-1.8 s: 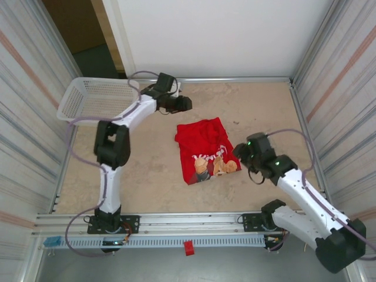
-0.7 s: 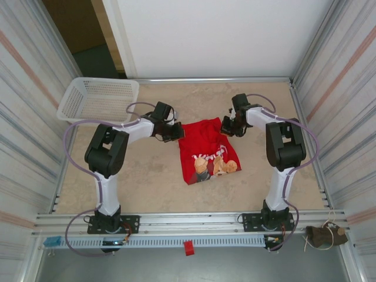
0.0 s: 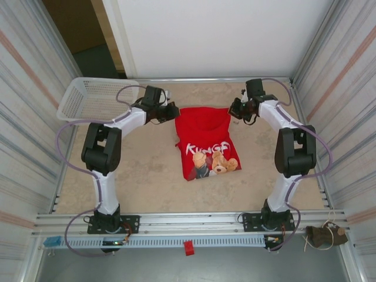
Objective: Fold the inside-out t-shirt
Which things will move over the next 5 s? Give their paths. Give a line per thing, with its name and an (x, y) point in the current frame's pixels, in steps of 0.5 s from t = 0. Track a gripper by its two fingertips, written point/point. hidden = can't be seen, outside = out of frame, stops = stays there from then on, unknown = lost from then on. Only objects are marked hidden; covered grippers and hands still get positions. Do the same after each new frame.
robot's left gripper: (179, 114)/(179, 114) (171, 119)/(179, 116) (182, 152)/(191, 151) (186, 163)/(186, 163) (176, 156)/(183, 156) (188, 147)/(195, 146) (182, 138)/(191, 136) (172, 135)/(181, 131) (182, 140)/(187, 138) (176, 133)/(184, 129) (188, 155)/(196, 153)
robot's right gripper: (230, 113)/(230, 113) (228, 110)/(235, 116) (230, 152)/(239, 157) (235, 166)/(235, 166) (237, 158)/(243, 162) (223, 149)/(226, 151) (229, 130)/(235, 135) (233, 128)/(240, 134) (233, 133)/(240, 138) (232, 127)/(240, 132) (230, 122)/(236, 126)

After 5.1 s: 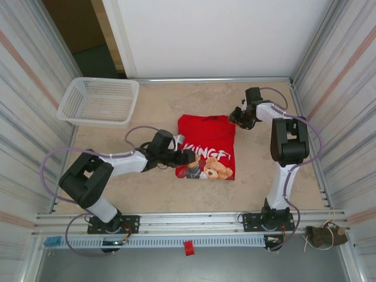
robot's left gripper: (188, 162)/(196, 159) (189, 165)/(197, 163) (188, 165)/(196, 163) (189, 126)/(197, 123) (183, 126)/(192, 123) (170, 130)/(180, 125) (173, 132)/(183, 126) (184, 130)/(193, 125) (189, 128)/(195, 124) (188, 128)/(195, 126) (189, 130)/(189, 130)
robot's right gripper: (230, 121)/(235, 124) (232, 112)/(232, 112) (231, 116)/(238, 120) (218, 124)/(224, 128) (221, 132)/(229, 137) (228, 113)/(239, 120) (223, 126)/(233, 131) (216, 126)/(225, 130) (216, 124)/(221, 128) (218, 125)/(219, 126) (219, 126)/(219, 126)

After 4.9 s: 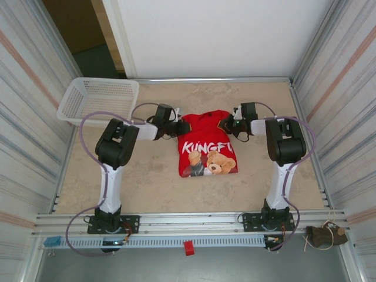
red printed t-shirt: (206, 145) (206, 137) (201, 105) (200, 131) (200, 139) (199, 134) stops
robot's left gripper: (191, 130)/(191, 129) (190, 118)/(190, 118) (188, 90)/(188, 90) (187, 101)/(187, 101) (185, 133)/(185, 133) (185, 132)/(185, 132) (169, 118)/(180, 117) (185, 135)/(194, 132) (180, 127)/(189, 124) (177, 122)/(186, 122) (176, 125)/(178, 125)
robot's right gripper: (218, 126)/(218, 126) (220, 114)/(220, 114) (220, 93)/(220, 93) (222, 101)/(223, 101) (221, 131)/(221, 131) (221, 133)/(221, 133) (229, 119)/(236, 123) (214, 137)/(214, 138) (216, 135)/(216, 135) (205, 138)/(205, 138) (206, 143)/(206, 143)

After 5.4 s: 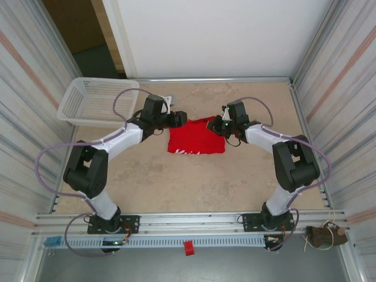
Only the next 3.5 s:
red printed t-shirt: (197, 136) (197, 136) (197, 135) (199, 132) (210, 125) (258, 114) (261, 119) (261, 119)
robot's left gripper: (178, 119)/(186, 118) (180, 139)/(187, 137) (180, 122)/(188, 121) (179, 130)/(187, 128) (171, 122)/(179, 119) (159, 115)/(167, 113) (129, 113)/(148, 111) (115, 138)/(135, 138)
robot's right gripper: (207, 127)/(208, 128) (212, 141)/(213, 142) (225, 127)/(235, 134) (206, 133)/(216, 139) (224, 121)/(225, 122) (271, 113)/(272, 114) (283, 99)/(304, 110) (250, 138)/(269, 140)

